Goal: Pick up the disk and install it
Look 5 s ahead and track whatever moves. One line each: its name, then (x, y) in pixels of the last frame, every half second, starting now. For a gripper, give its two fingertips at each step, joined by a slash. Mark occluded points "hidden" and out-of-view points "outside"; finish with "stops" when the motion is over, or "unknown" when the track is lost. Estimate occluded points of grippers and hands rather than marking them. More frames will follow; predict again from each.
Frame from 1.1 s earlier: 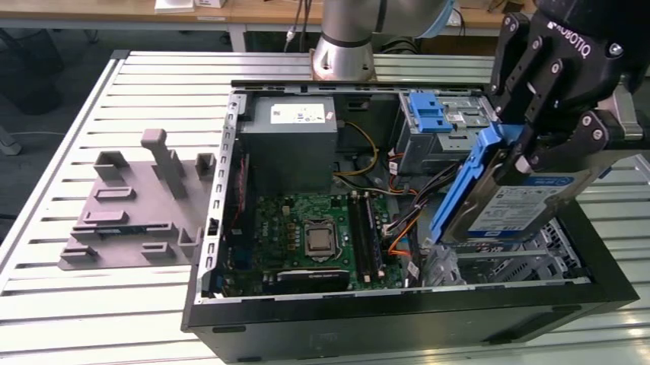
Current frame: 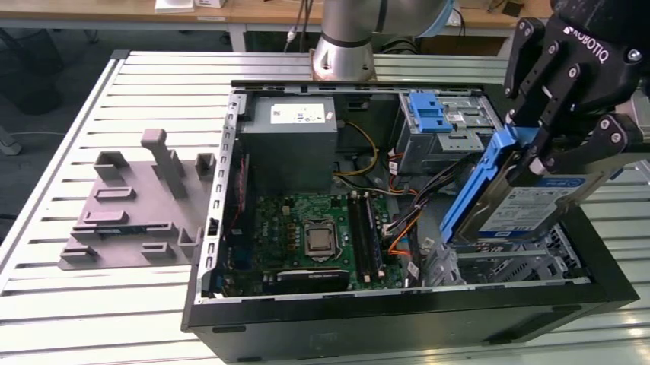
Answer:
hard disk in blue caddy: (526, 194) (529, 194) (531, 195) (534, 196) (536, 197) (536, 198) (535, 199) (535, 200) (534, 201) stops
gripper: (507, 155)/(520, 180) (511, 156)/(524, 180) (515, 157)/(528, 181) (516, 158)/(529, 182) (519, 159)/(532, 183) (520, 161)/(532, 184) (518, 163)/(531, 186) (517, 164)/(530, 187) (517, 165)/(529, 188) stops

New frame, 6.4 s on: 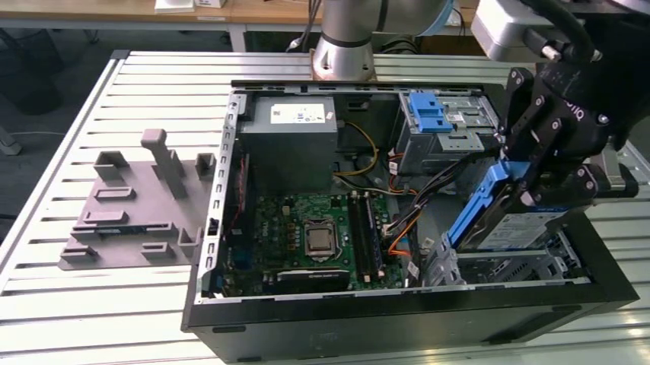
hard disk in blue caddy: (525, 214) (521, 218) (519, 220) (517, 222) (514, 225) (502, 237) (484, 254) (480, 260) stops
gripper: (502, 184)/(513, 207) (498, 189)/(509, 212) (495, 193)/(505, 216) (493, 196)/(503, 219) (490, 201)/(499, 223) (486, 206)/(495, 228) (484, 206)/(495, 232) (483, 202)/(497, 235) (485, 208)/(494, 230) (488, 217)/(490, 221) (489, 219)/(489, 219)

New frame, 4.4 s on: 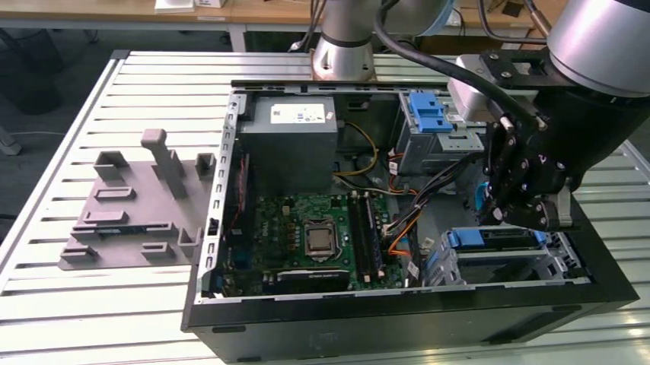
gripper: (487, 215)/(491, 224) (489, 219)/(489, 219) (489, 219)/(489, 219) (489, 219)/(489, 219) (489, 219)/(490, 219) (501, 218)/(501, 219) (515, 215)/(515, 216) (519, 209)/(519, 210) (524, 204)/(524, 205) (526, 200)/(526, 201) (523, 193)/(523, 194)

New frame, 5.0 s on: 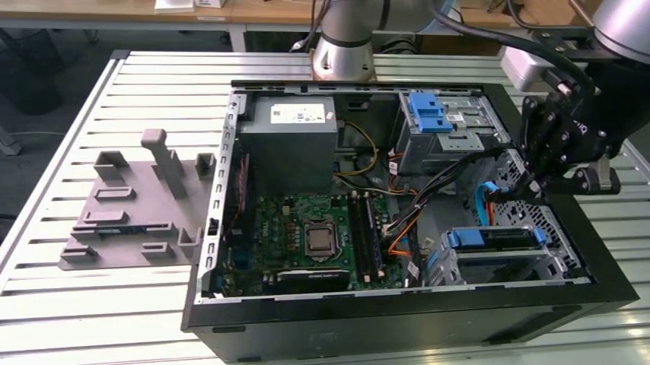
gripper: (523, 193)/(523, 194) (520, 186)/(523, 192) (517, 178)/(524, 192) (517, 181)/(525, 195) (515, 183)/(523, 197) (517, 189)/(520, 194) (518, 193)/(519, 193) (518, 192)/(521, 197) (519, 193)/(522, 198) (518, 190)/(524, 200) (516, 187)/(522, 197)

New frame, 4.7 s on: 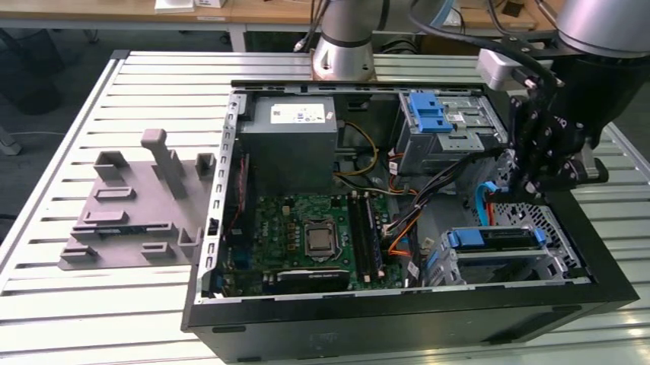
gripper: (517, 189)/(523, 199) (515, 187)/(521, 196) (517, 190)/(523, 199) (516, 193)/(522, 203) (517, 196)/(520, 200) (516, 196)/(519, 200) (513, 197)/(516, 201) (514, 199)/(517, 203) (517, 208)/(519, 213) (517, 212)/(519, 217) (515, 216)/(518, 220)

